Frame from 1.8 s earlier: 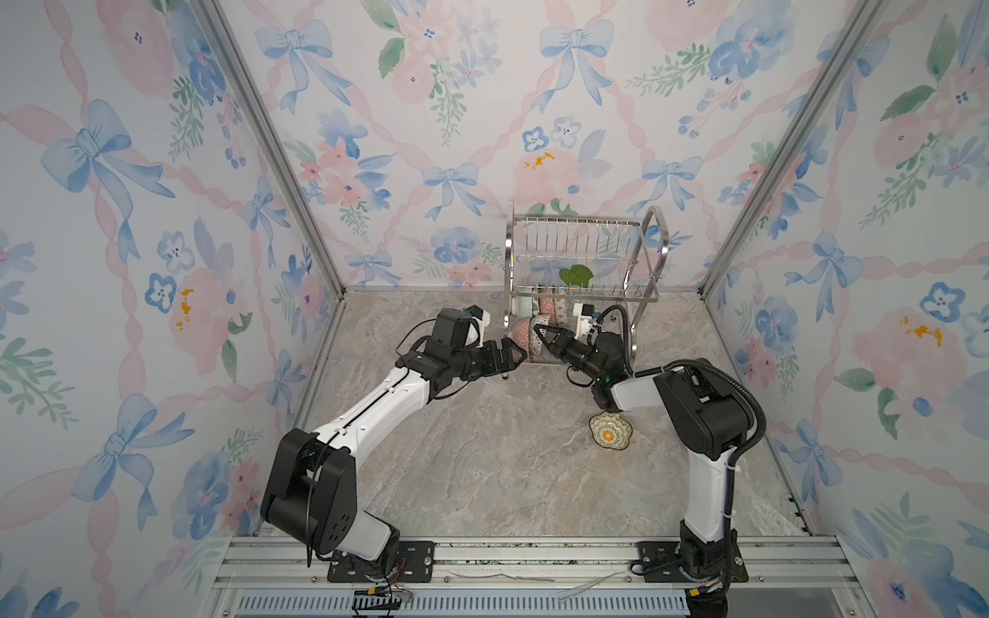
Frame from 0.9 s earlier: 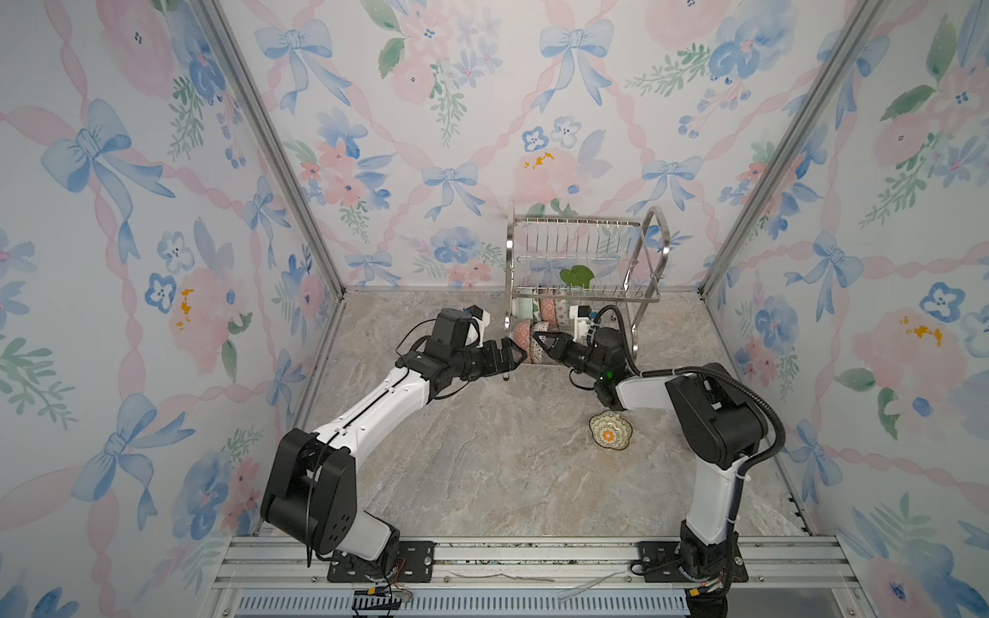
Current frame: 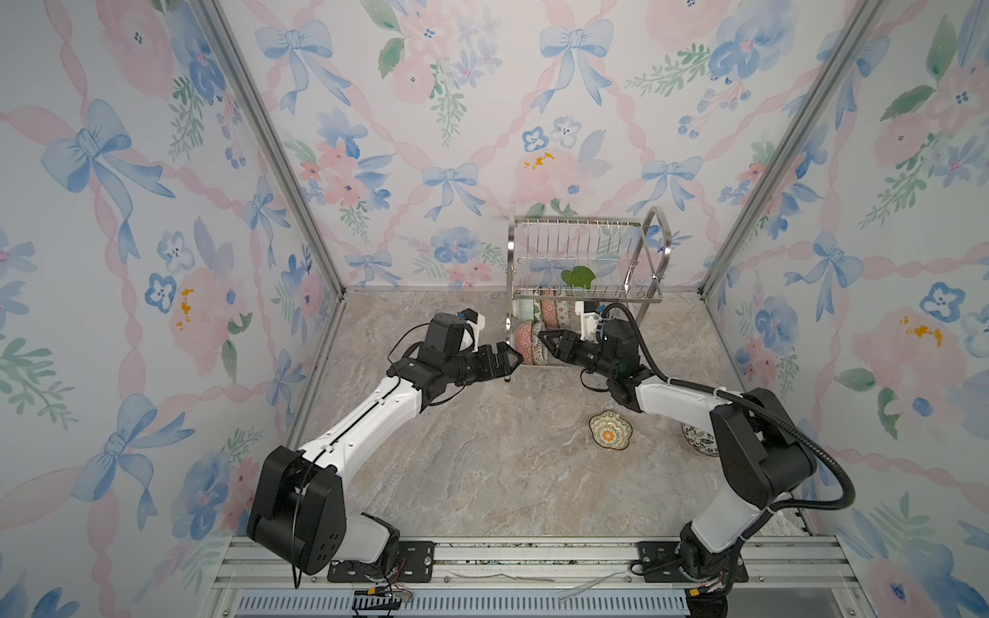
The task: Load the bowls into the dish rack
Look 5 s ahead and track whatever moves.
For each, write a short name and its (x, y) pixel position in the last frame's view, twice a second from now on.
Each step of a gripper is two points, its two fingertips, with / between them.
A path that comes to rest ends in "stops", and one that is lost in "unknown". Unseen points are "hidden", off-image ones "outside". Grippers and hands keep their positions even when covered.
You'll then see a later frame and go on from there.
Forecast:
pink bowl with black floral interior: (703, 437) (703, 437) hidden hidden hidden (703, 436) (702, 431) (659, 408) (614, 383) (576, 361) (567, 352)
robot's left gripper: (492, 368)/(522, 359) (493, 384)/(523, 377) (528, 393)/(558, 396) (586, 406)/(616, 417) (592, 409)/(623, 419) (590, 403)/(621, 414) (577, 394)/(608, 403) (541, 372)/(573, 375) (513, 367)/(545, 364) (505, 360)/(537, 356) (504, 362)/(536, 357)
robot's right gripper: (539, 334)/(546, 337) (561, 356)/(577, 357) (615, 386)/(645, 394) (657, 409)/(693, 429) (662, 416)/(695, 435) (666, 421)/(683, 430) (680, 409)/(681, 410) (656, 400)/(658, 401) (600, 378)/(602, 378) (565, 352)/(566, 353) (560, 337)/(561, 337)

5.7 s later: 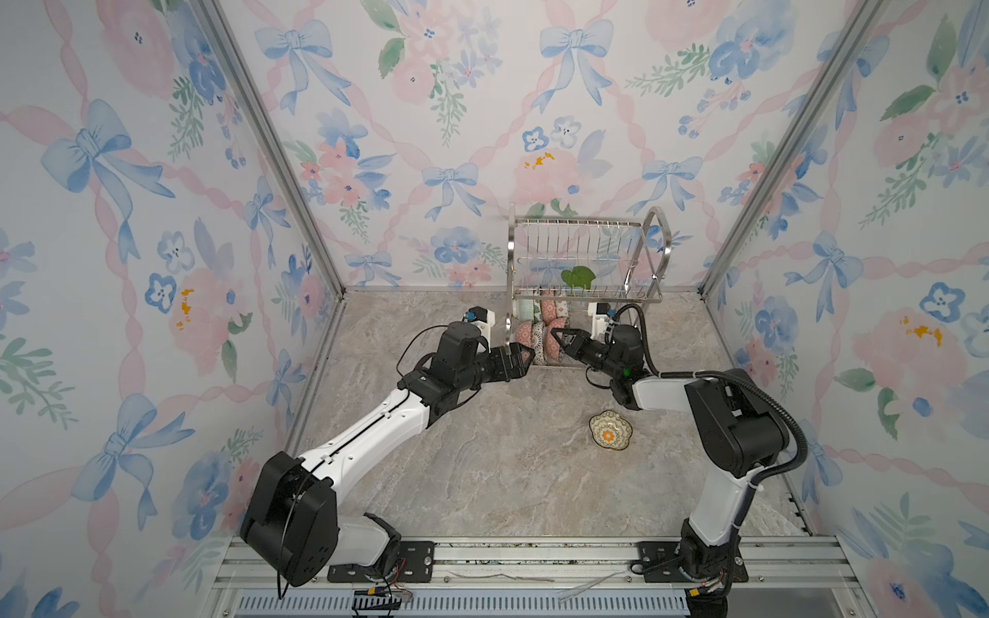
robot's left gripper: (502, 358)/(534, 353) (500, 359)/(533, 354) (500, 360)/(533, 354) (500, 361)/(532, 356) (499, 362)/(532, 357) (497, 364)/(530, 359) (494, 381)/(525, 376) (505, 395)/(534, 391) stops
robot's right gripper: (552, 330)/(553, 331) (549, 328)/(549, 329) (551, 333)/(552, 333) (552, 336)/(553, 337) (550, 339)/(554, 342) (558, 340)/(564, 344) (571, 368)/(591, 370) (576, 418)/(607, 416) (582, 434)/(600, 431) (588, 434)/(593, 433) (582, 414)/(584, 414)

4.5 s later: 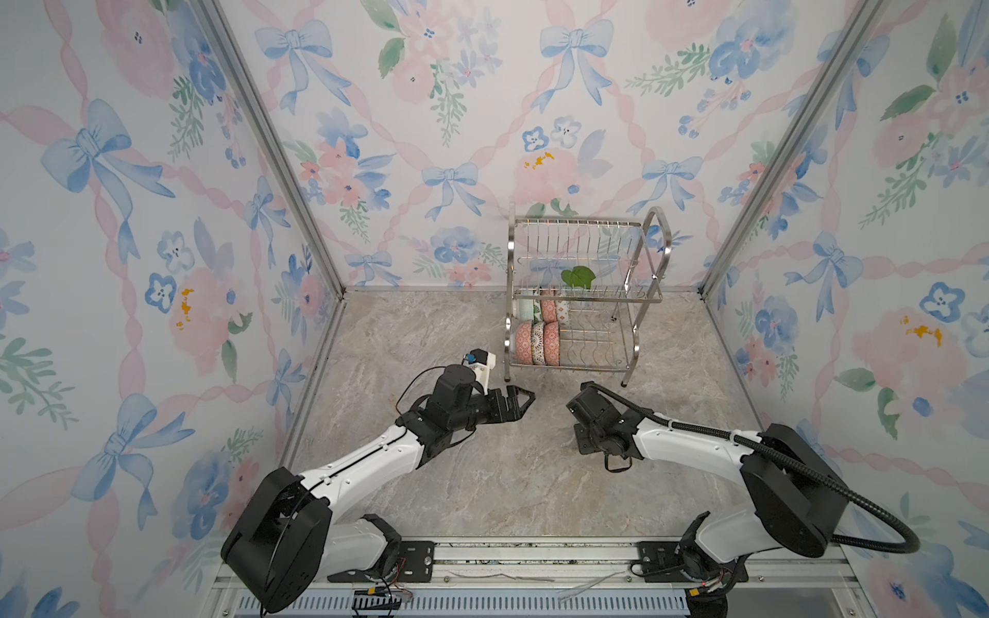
white scalloped bowl with orange center: hidden hidden (595, 371) (580, 351) (571, 341) (568, 341) stops
robot's left gripper: (505, 400)/(534, 397) (508, 394)/(537, 391) (527, 379)/(557, 378) stops
robot's right gripper: (588, 434)/(593, 433) (582, 414)/(584, 414) (585, 366)/(587, 366) (575, 337)/(577, 338) (567, 333)/(568, 334) (564, 330)/(565, 331) (562, 335)/(563, 336) (562, 339)/(563, 340) (561, 342)/(565, 344) (563, 340)/(569, 344) (567, 342)/(574, 346)

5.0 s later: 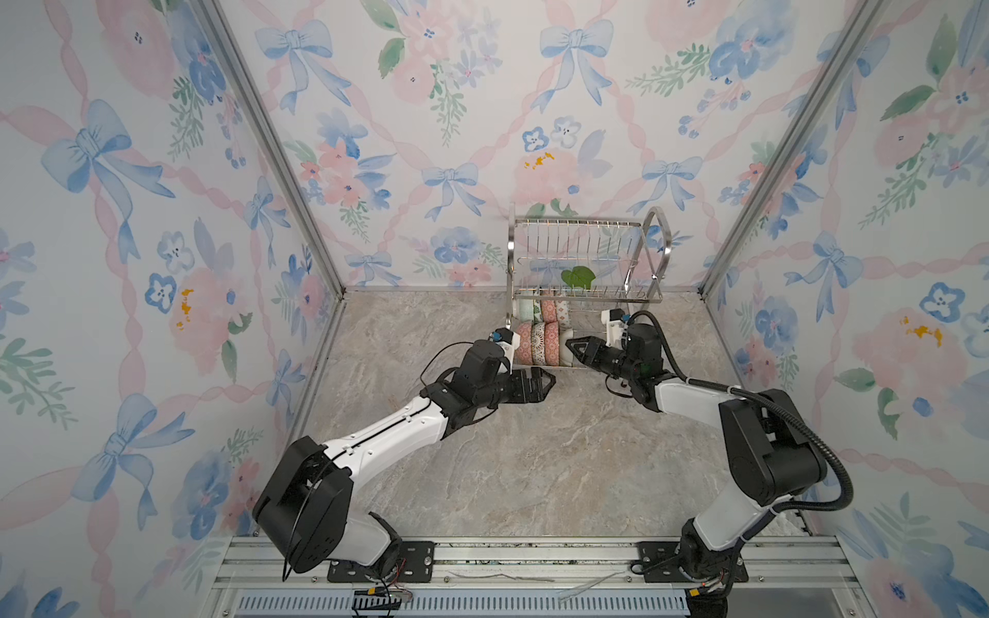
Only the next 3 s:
robot's left gripper: (522, 381)/(554, 380) (492, 360)/(525, 355) (417, 343)/(456, 336) (363, 381)/(402, 370) (372, 383)/(411, 376) (379, 378)/(418, 375) (379, 378)/(418, 375)
robot's right gripper: (567, 342)/(574, 346) (577, 345)/(589, 348) (612, 363)/(645, 370) (664, 370)/(704, 387) (654, 380)/(695, 388) (644, 369)/(683, 374) (646, 369)/(684, 374)

